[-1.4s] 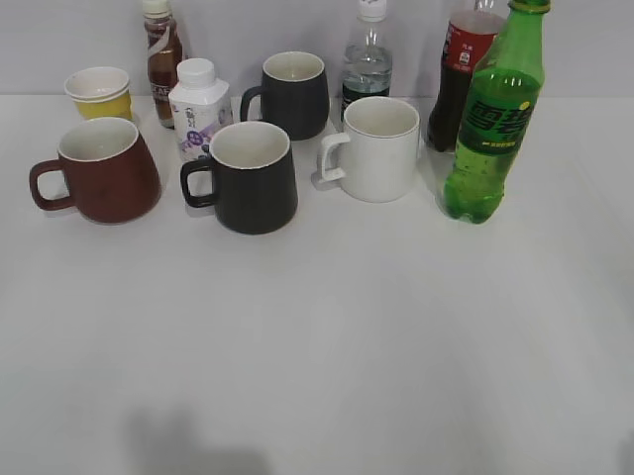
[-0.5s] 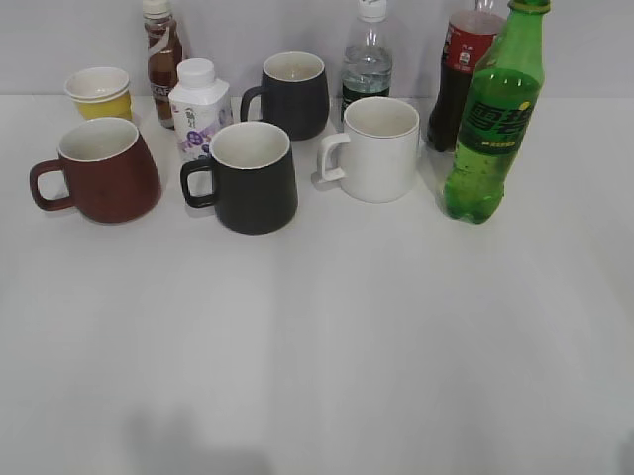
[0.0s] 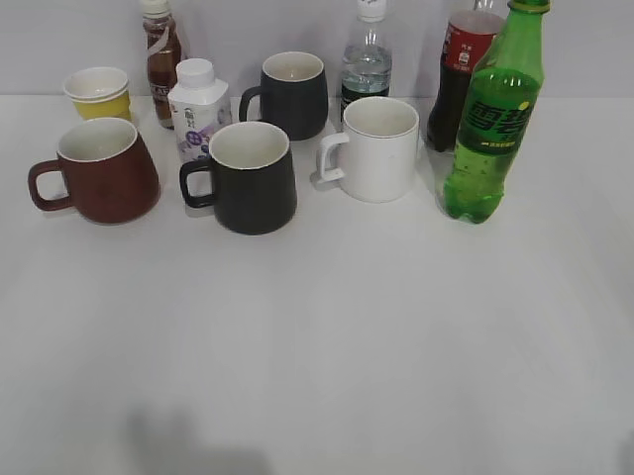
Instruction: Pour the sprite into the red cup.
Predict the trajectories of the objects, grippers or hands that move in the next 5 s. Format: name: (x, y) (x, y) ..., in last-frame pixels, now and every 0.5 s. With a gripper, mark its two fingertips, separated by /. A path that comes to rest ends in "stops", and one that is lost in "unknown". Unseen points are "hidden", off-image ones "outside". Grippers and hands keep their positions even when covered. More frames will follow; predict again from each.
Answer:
red mug: (103, 170) (103, 170) (103, 170) (103, 170) (104, 169) (105, 167) (115, 159) (125, 167) (134, 181) (185, 222) (200, 236)
robot's left gripper: outside outside outside outside/(24, 190) (17, 201)/(40, 200) (39, 171)/(61, 171) (72, 151)/(76, 151) (35, 134)/(39, 134) (71, 132)/(76, 134) (162, 169)/(166, 172) (172, 176)/(176, 179)
robot's right gripper: outside outside outside (613, 146)/outside (594, 156)/outside (594, 156)/outside (594, 157)/outside (594, 154)/outside (494, 141)/(556, 118) (469, 152)/(526, 141) (457, 147)/(511, 140)

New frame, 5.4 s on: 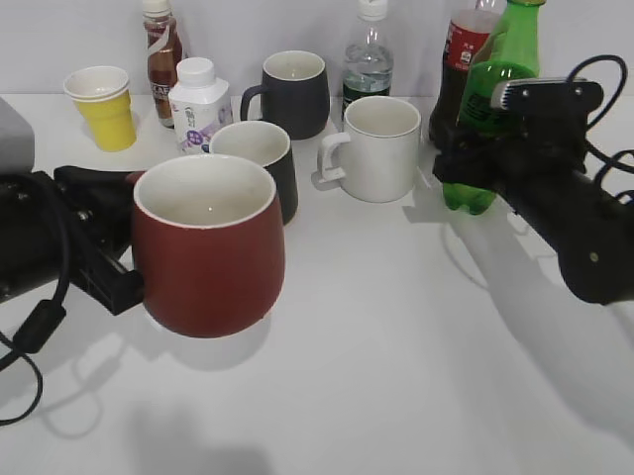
red mug: (203, 244) (206, 250) (239, 251) (267, 223) (282, 227) (282, 225) (279, 224) (279, 234) (284, 244) (286, 250) (287, 253)
green Sprite bottle: (492, 109) (503, 103) (505, 64) (459, 39) (415, 37) (396, 63) (389, 90) (382, 111) (382, 120) (382, 126) (383, 128)
robot's left gripper: (171, 183)/(175, 185) (173, 191)/(177, 193) (207, 198)/(210, 200) (241, 171)/(245, 174) (254, 174)/(257, 177) (255, 170)/(258, 173) (237, 166)/(241, 169) (250, 173)/(253, 176) (261, 183)/(264, 187) stops
robot's right gripper: (443, 130)/(496, 124) (460, 126)/(501, 121) (452, 88)/(495, 70) (415, 92)/(451, 59) (381, 76)/(405, 27) (389, 100)/(403, 48) (393, 118)/(400, 67) (396, 119)/(396, 69) stops

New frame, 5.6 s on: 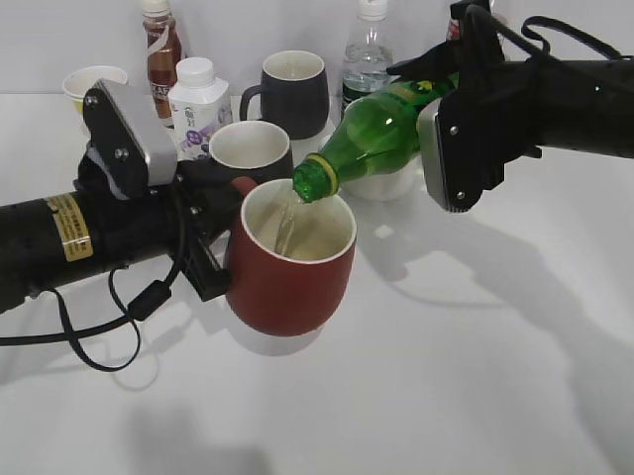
red mug: (287, 255) (287, 258) (287, 261) (287, 263) (287, 264) (284, 248) (267, 181) (156, 82) (59, 93) (86, 129) (113, 164)
green Sprite bottle: (384, 131) (385, 131) (385, 132) (385, 131) (385, 128) (385, 106) (388, 53) (456, 12) (506, 36) (511, 56) (516, 76)
robot's left gripper: (265, 184)/(268, 188) (267, 187)/(270, 191) (267, 188)/(270, 192) (268, 188)/(270, 192) (268, 189)/(270, 193) (265, 179)/(267, 183) (232, 121)/(236, 124) (105, 46)/(110, 47) outside/(4, 78) (37, 130)/(42, 130) (64, 150)/(68, 151)
robot's right gripper: (400, 116)/(393, 69) (400, 116)/(393, 68) (401, 115)/(392, 68) (401, 114)/(393, 68) (401, 113)/(393, 67) (401, 120)/(401, 71) (381, 97)/(399, 47) (409, 13)/outside (468, 39)/(510, 39) (469, 87)/(509, 86) (473, 90)/(514, 89)

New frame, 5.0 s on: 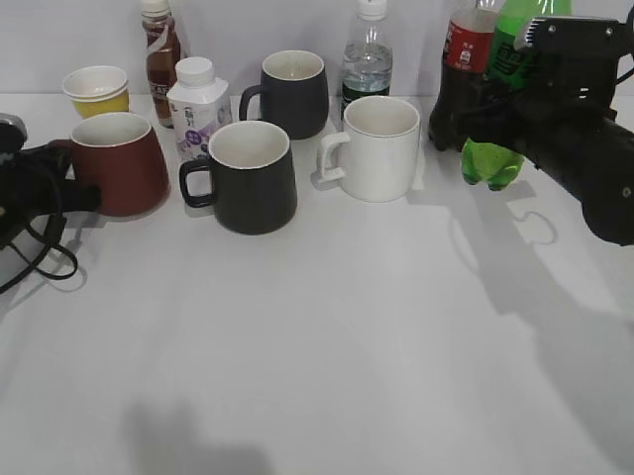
green Sprite bottle: (516, 76) (513, 75) (501, 91) (497, 100) (496, 106) stops
robot's left gripper: (64, 150)/(68, 151) (55, 155)/(78, 158) (25, 172)/(53, 175) (15, 151)/(45, 155) (31, 123)/(62, 129) (14, 174)/(45, 176) outside outside stops
robot's right gripper: (473, 90)/(514, 89) (471, 89)/(512, 87) (458, 107)/(497, 102) (451, 116)/(495, 111) (450, 126)/(506, 119) (466, 186)/(522, 179) (499, 333)/(558, 322) (611, 404)/outside outside stops

